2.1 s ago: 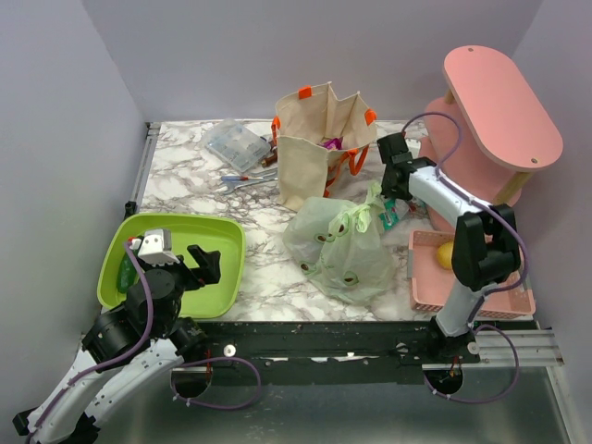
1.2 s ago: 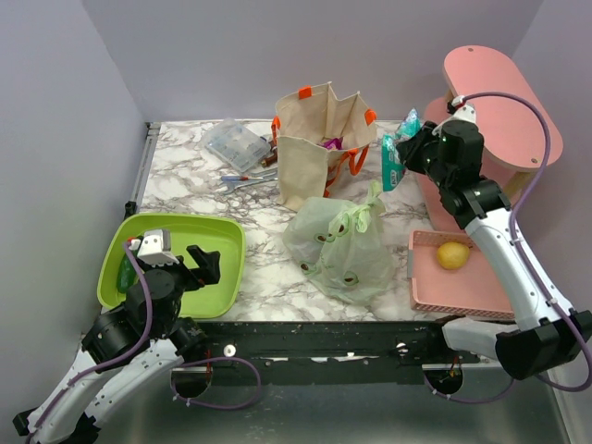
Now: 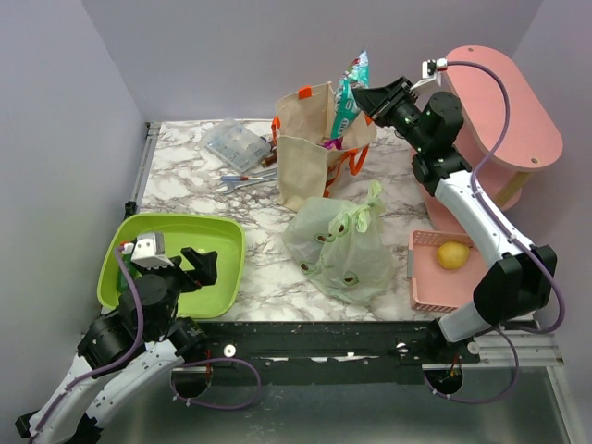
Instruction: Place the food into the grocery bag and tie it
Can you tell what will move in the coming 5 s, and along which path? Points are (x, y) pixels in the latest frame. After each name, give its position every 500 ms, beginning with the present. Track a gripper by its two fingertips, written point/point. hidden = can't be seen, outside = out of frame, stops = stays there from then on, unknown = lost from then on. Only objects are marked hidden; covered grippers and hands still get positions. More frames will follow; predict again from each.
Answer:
teal snack packet: (349, 95) (338, 99) (335, 111) (333, 124) (329, 133) (324, 136) stops
robot's right gripper: (353, 92)/(355, 94) (340, 96)/(342, 98) (333, 114)/(336, 117) (338, 116)/(341, 117) (335, 116)/(361, 122) (355, 122)/(385, 129) (365, 170)/(395, 180) (359, 193)/(388, 202) (353, 210)/(379, 220) (356, 212)/(362, 215) (358, 212)/(358, 212)

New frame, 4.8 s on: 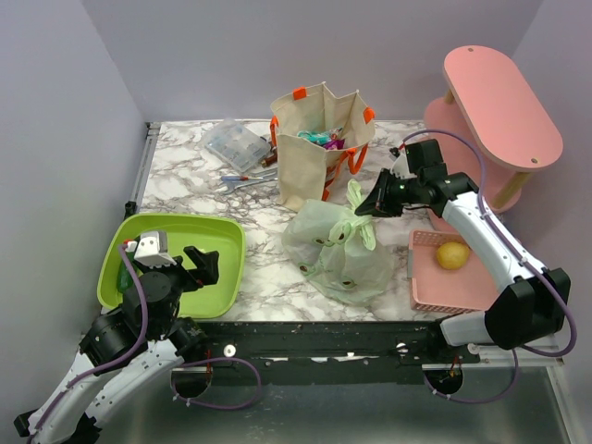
green avocado-print plastic bag: (338, 248) (338, 245) (341, 237) (350, 215) (335, 174) (342, 121) (331, 85) (339, 80) (333, 84) (329, 102) (326, 113)
robot's right gripper: (358, 213)/(358, 213) (357, 205)/(358, 205) (357, 191)/(358, 191) (358, 166)/(359, 166) (353, 103)/(353, 104) (353, 28)/(353, 28) outside outside outside (329, 61)/(329, 61) (323, 95)/(323, 95)

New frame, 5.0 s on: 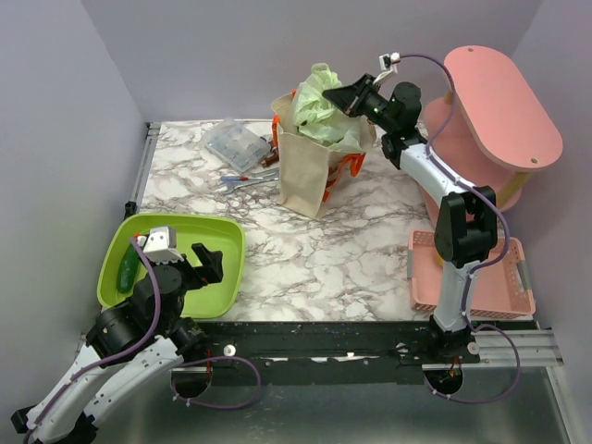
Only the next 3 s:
green avocado-print plastic bag: (326, 113) (319, 120) (318, 124) (320, 122) stops
robot's right gripper: (323, 94)/(323, 94) (311, 130)/(311, 130) (314, 136)/(317, 136) (313, 113)/(332, 112) (325, 89)/(350, 87) (338, 114)/(359, 110) (355, 169)/(377, 166)

